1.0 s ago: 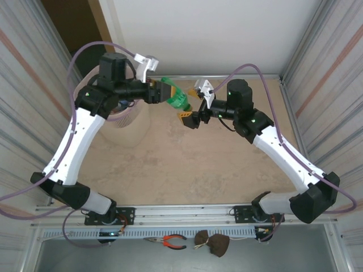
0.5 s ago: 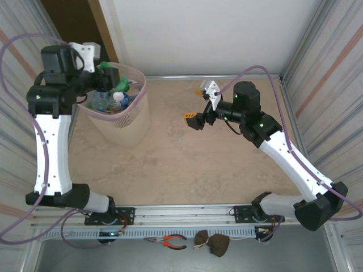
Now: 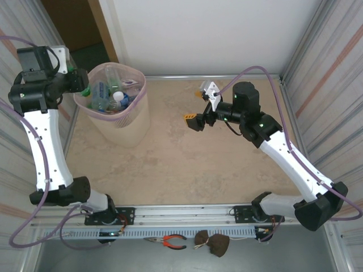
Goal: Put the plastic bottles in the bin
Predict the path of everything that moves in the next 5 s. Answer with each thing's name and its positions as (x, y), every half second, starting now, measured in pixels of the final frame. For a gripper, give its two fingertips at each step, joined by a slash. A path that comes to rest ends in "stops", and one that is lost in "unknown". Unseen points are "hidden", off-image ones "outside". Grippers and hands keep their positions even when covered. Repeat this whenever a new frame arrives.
green plastic bottle: (79, 81) (84, 90) (88, 99) (89, 100) (91, 100) (92, 100) (92, 100) (92, 100) (92, 100) (92, 98) (92, 92)
robot's left gripper: (66, 77)/(83, 76) (74, 88)/(89, 87) (79, 92)/(93, 91) (78, 91)/(92, 90) (78, 85)/(89, 84) (83, 88)/(88, 88) (81, 88)/(93, 86) (94, 93)/(109, 93) (121, 134)/(137, 136) (114, 146)/(135, 146) (107, 139)/(127, 139)
robot's right gripper: (184, 115)/(195, 95) (184, 116)/(195, 96) (184, 117)/(195, 97) (183, 118)/(194, 98) (183, 118)/(194, 98) (183, 118)/(194, 98) (183, 118)/(195, 97) (203, 108)/(221, 92) (231, 120)/(252, 114) (246, 130)/(266, 133) (244, 131)/(263, 134)

